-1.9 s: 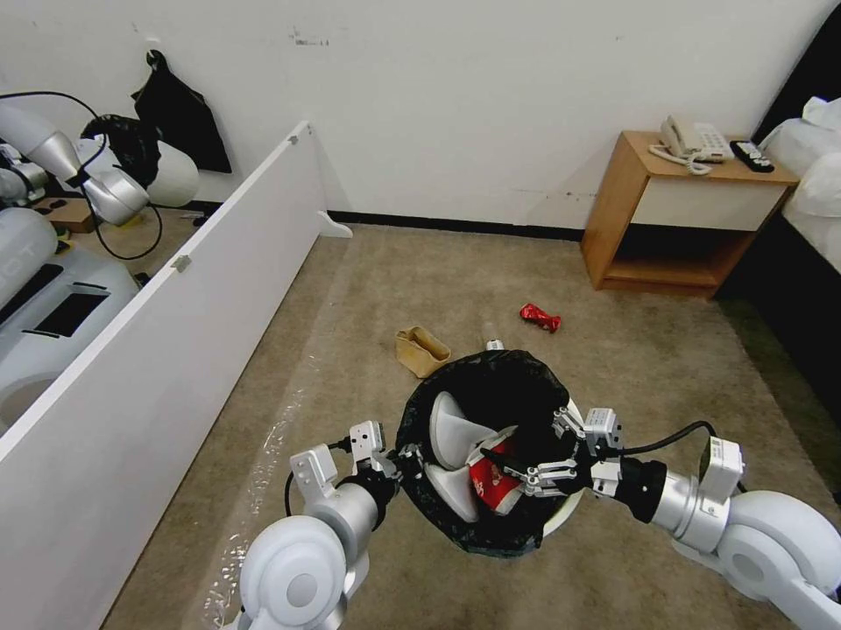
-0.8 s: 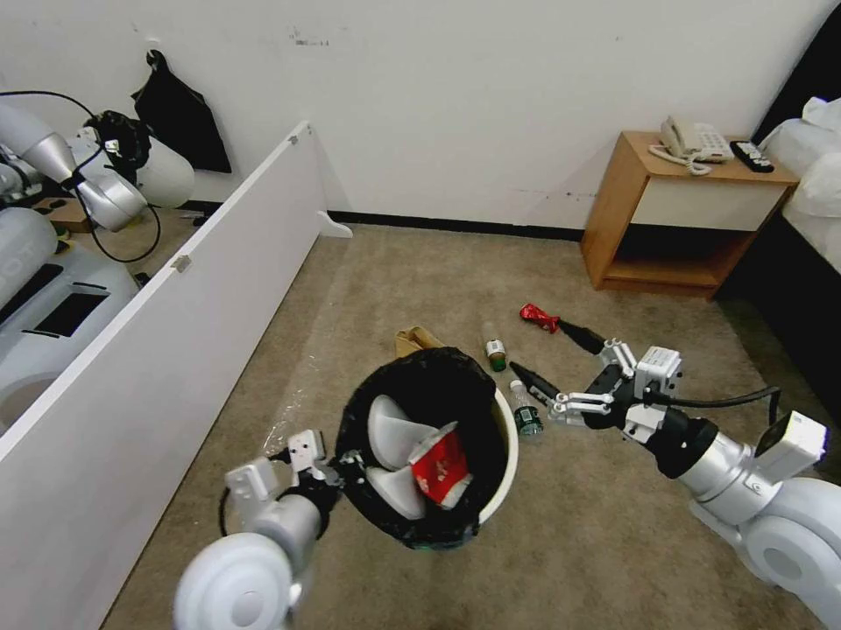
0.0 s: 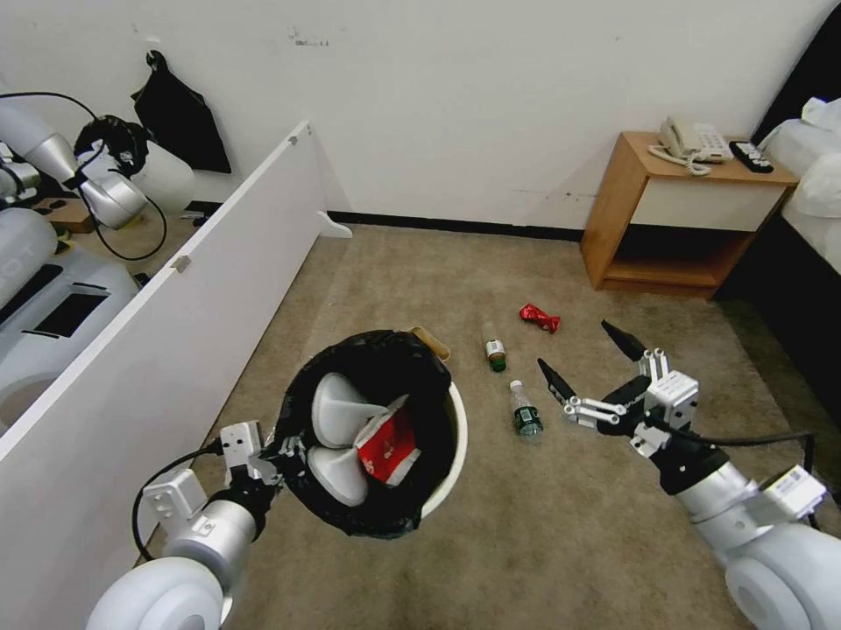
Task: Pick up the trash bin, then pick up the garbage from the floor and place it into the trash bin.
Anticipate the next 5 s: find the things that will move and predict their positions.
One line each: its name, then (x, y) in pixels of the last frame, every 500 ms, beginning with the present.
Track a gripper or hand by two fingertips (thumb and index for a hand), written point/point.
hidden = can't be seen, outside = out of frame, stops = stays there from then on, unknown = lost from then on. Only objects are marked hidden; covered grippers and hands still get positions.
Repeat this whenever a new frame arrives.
white trash bin with black liner: (371, 433) (359, 428) (357, 423) (355, 422) (354, 422) (352, 423) (351, 423) (350, 421) (354, 416) (361, 417) (374, 426)
crushed red paper cup: (388, 444) (377, 437) (374, 432) (372, 431) (371, 431) (370, 432) (368, 432) (366, 431) (366, 427) (373, 430) (384, 440)
clear water bottle with green label: (526, 412) (526, 412) (526, 412) (531, 430) (539, 459) (548, 489) (553, 505) (556, 515) stops
pale green-white bucket: (139, 165) (138, 167) (137, 167) (131, 173) (122, 182) (113, 192) (107, 198) (104, 203) (108, 210) stops
robot's left gripper: (306, 423)/(306, 423) (292, 416)/(293, 416) (290, 413)/(291, 413) (284, 410)/(285, 410) (286, 413)/(287, 412) (286, 414)/(287, 414) (286, 414)/(287, 414) (285, 414)/(286, 414) (286, 405)/(287, 405) (298, 409)/(299, 409) (312, 420)/(313, 420)
robot's right gripper: (607, 328)/(544, 364) (609, 336)/(544, 370) (612, 337)/(548, 370) (607, 342)/(544, 375) (608, 342)/(545, 375) (611, 341)/(548, 373) (613, 346)/(550, 378) (614, 359)/(554, 387) (622, 372)/(568, 391) (625, 392)/(574, 401) (608, 413)/(560, 422)

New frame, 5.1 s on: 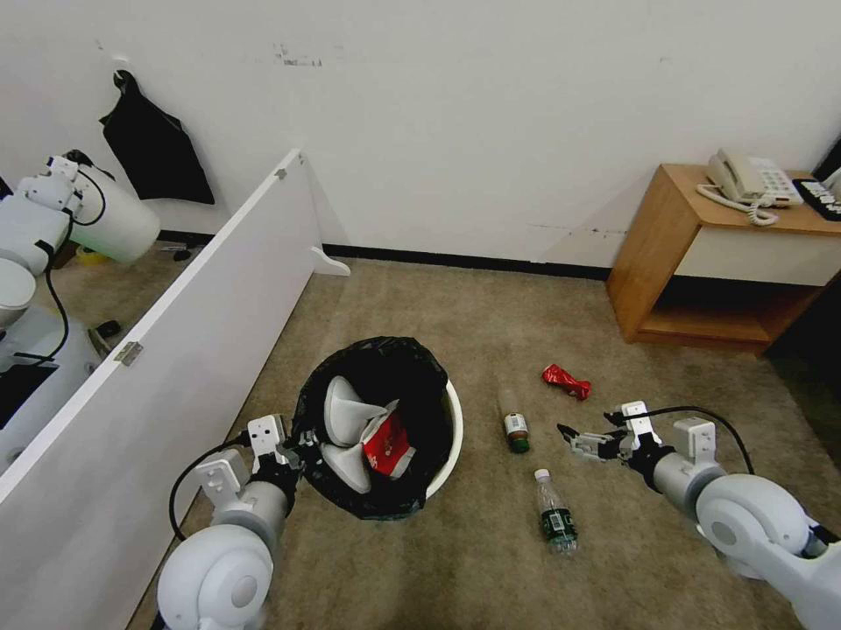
pale green-white bucket: (105, 211) (105, 211) (105, 210) (105, 211) (106, 223) (110, 235) (113, 239) (111, 249) stops
robot's right gripper: (607, 417)/(561, 427) (610, 438)/(565, 449) (549, 460)/(508, 459) (560, 488)/(518, 485) (575, 490)/(533, 487) (578, 503)/(537, 498) (577, 509)/(536, 503) (578, 511)/(536, 506) (566, 512)/(529, 507) (556, 511)/(539, 509) (551, 509)/(542, 507)

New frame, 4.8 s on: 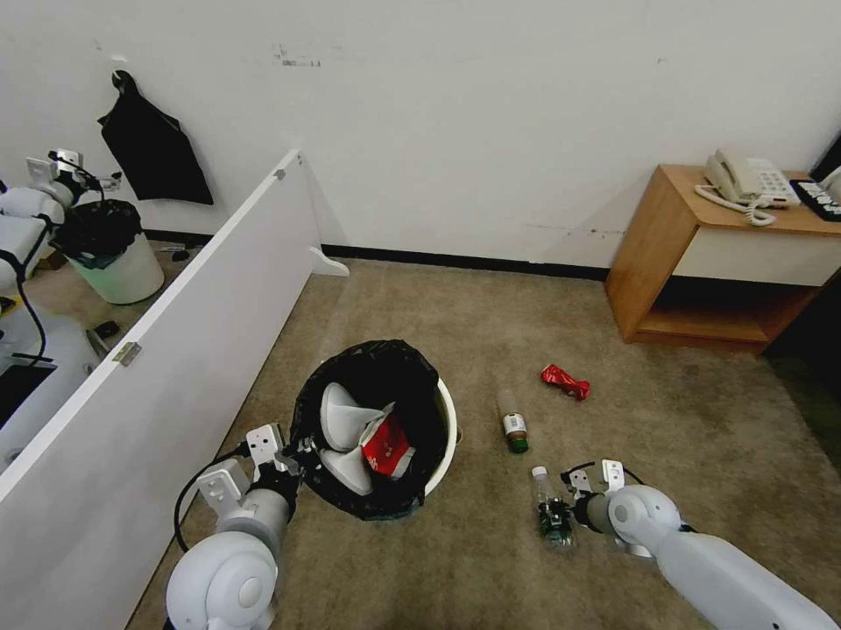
white trash bin with black liner: (373, 429) (377, 430) (383, 445) (398, 448) (417, 443) (442, 445) (478, 445) (499, 437) (516, 423) (527, 407) (527, 403)
crushed red paper cup: (385, 442) (390, 445) (394, 460) (408, 466) (428, 464) (450, 468) (484, 471) (501, 466) (520, 453) (530, 440) (531, 437)
clear water bottle with green label: (552, 509) (555, 503) (604, 447) (629, 387) (632, 306) (610, 239) (568, 201) (552, 202) (539, 287) (532, 320) (528, 332)
robot's left gripper: (312, 430)/(313, 429) (317, 429)/(318, 429) (323, 436)/(324, 436) (338, 433)/(339, 433) (359, 425)/(359, 425) (379, 422)/(380, 422) (413, 425)/(414, 424) (436, 417)/(437, 417) (448, 405)/(449, 405) (456, 392)/(457, 392) (456, 389)/(457, 389)
robot's right gripper: (552, 509)/(542, 508) (555, 500)/(546, 498) (598, 446)/(588, 445) (636, 379)/(625, 378) (632, 291)/(619, 292) (607, 221)/(593, 224) (563, 194)/(548, 199) (544, 201)/(530, 207) (533, 279)/(520, 285) (527, 309)/(514, 316) (523, 320)/(511, 328)

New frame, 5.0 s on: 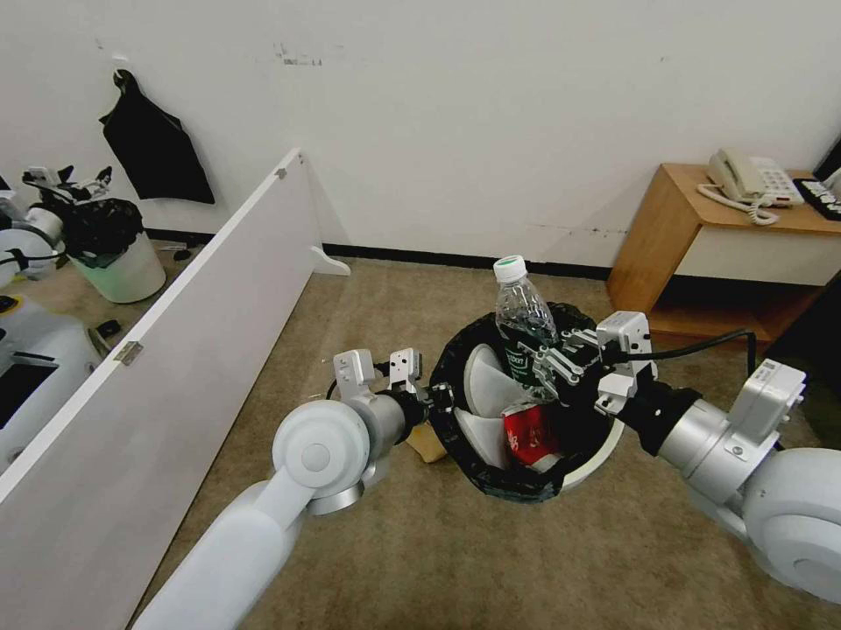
white trash bin with black liner: (527, 403) (527, 403) (521, 413) (522, 413) (524, 408) (524, 406) (520, 403) (501, 400) (482, 408) (463, 416) (431, 427)
crushed red paper cup: (531, 437) (531, 437) (526, 445) (528, 445) (530, 443) (529, 441) (524, 438) (505, 437) (488, 445) (471, 452) (442, 462)
clear water bottle with green label: (528, 332) (528, 335) (536, 333) (535, 335) (523, 353) (516, 362) (511, 360) (492, 362) (475, 368) (458, 374) (426, 385)
robot's left gripper: (456, 389)/(457, 389) (456, 389)/(456, 389) (447, 401)/(447, 401) (450, 399)/(450, 399) (454, 395)/(455, 395) (454, 392)/(455, 392) (452, 392)/(452, 392) (430, 396)/(431, 396) (413, 399)/(413, 399) (395, 406)/(396, 406) (354, 424)/(355, 424)
robot's right gripper: (523, 320)/(511, 328) (524, 322)/(512, 330) (533, 321)/(522, 328) (536, 322)/(521, 330) (544, 325)/(506, 347) (545, 328)/(506, 350) (547, 324)/(510, 347) (542, 297)/(503, 326) (558, 249)/(516, 281) (576, 234)/(532, 263) (609, 202)/(563, 225)

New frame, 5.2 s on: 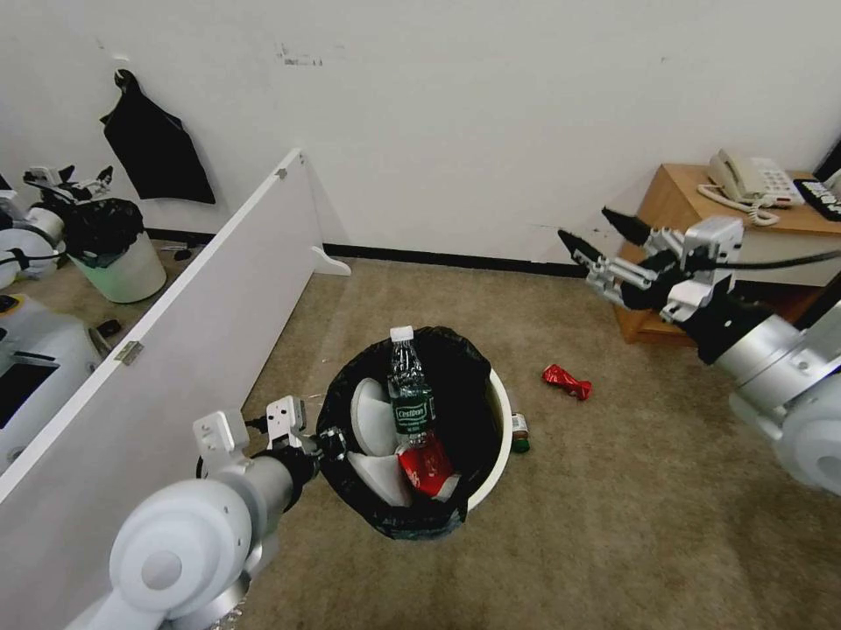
white trash bin with black liner: (414, 432) (405, 436) (390, 433) (385, 429) (381, 424) (379, 420) stops
crushed red paper cup: (427, 466) (419, 466) (405, 463) (399, 459) (395, 453) (391, 449) (391, 448) stops
clear water bottle with green label: (410, 390) (401, 395) (388, 394) (382, 390) (380, 383) (377, 380) stops
pale green-white bucket: (110, 251) (110, 251) (110, 251) (110, 251) (110, 251) (110, 251) (107, 255) (101, 262) (96, 269) (95, 270) (89, 276)
human hand: outside outside outside outside outside outside outside outside (32, 144)/(41, 152) (39, 171)/(55, 179) (55, 159)/(72, 167)
robot's left gripper: (347, 431)/(348, 431) (338, 437)/(339, 437) (323, 433)/(324, 433) (321, 429)/(321, 429) (316, 423)/(316, 423) (315, 420)/(316, 420) (313, 417)/(313, 417) stops
robot's right gripper: (612, 219)/(568, 239) (612, 268)/(570, 284) (613, 312)/(571, 325) (627, 315)/(573, 331) (630, 313)/(569, 332) (628, 315)/(567, 336) (628, 314)/(567, 333) (629, 313)/(568, 332) (630, 310)/(569, 329) (621, 314)/(563, 334) (622, 313)/(564, 333)

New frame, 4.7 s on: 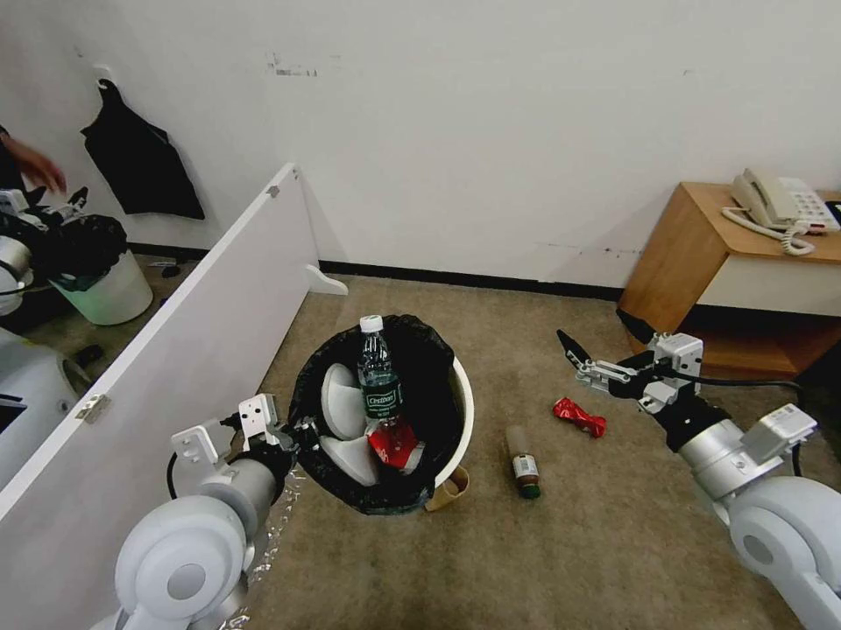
white trash bin with black liner: (380, 415) (380, 414) (381, 414) (378, 403) (378, 373) (387, 356) stops
crushed red paper cup: (394, 444) (395, 443) (395, 442) (392, 432) (393, 402) (401, 385) (402, 381) (401, 379) (402, 381) stops
clear water bottle with green label: (378, 375) (379, 375) (380, 374) (377, 366) (376, 338) (383, 323) (384, 319) (382, 318) (382, 319) stops
pale green-white bucket: (95, 270) (86, 279) (77, 288) stops
human hand: (42, 184)/(62, 192) (64, 142)/(79, 150) (85, 100)/(96, 109) (87, 113)/(96, 123) (61, 116)/(70, 124) outside outside outside outside outside outside
robot's left gripper: (316, 414)/(316, 413) (316, 413)/(317, 413) (317, 413)/(318, 413) (314, 404)/(315, 403) (315, 382)/(316, 382) (327, 361)/(328, 361) (325, 362)/(326, 362) (325, 359)/(326, 358) (325, 359)/(326, 359) (329, 362)/(330, 362) (330, 364)/(331, 364)
robot's right gripper: (621, 314)/(563, 334) (624, 313)/(565, 333) (625, 312)/(566, 332) (622, 316)/(564, 335) (611, 325)/(557, 346) (592, 367)/(545, 377) (585, 404)/(540, 407) (568, 423)/(524, 417) (535, 451)/(492, 441) (563, 467)/(520, 456) (583, 480)/(538, 468)

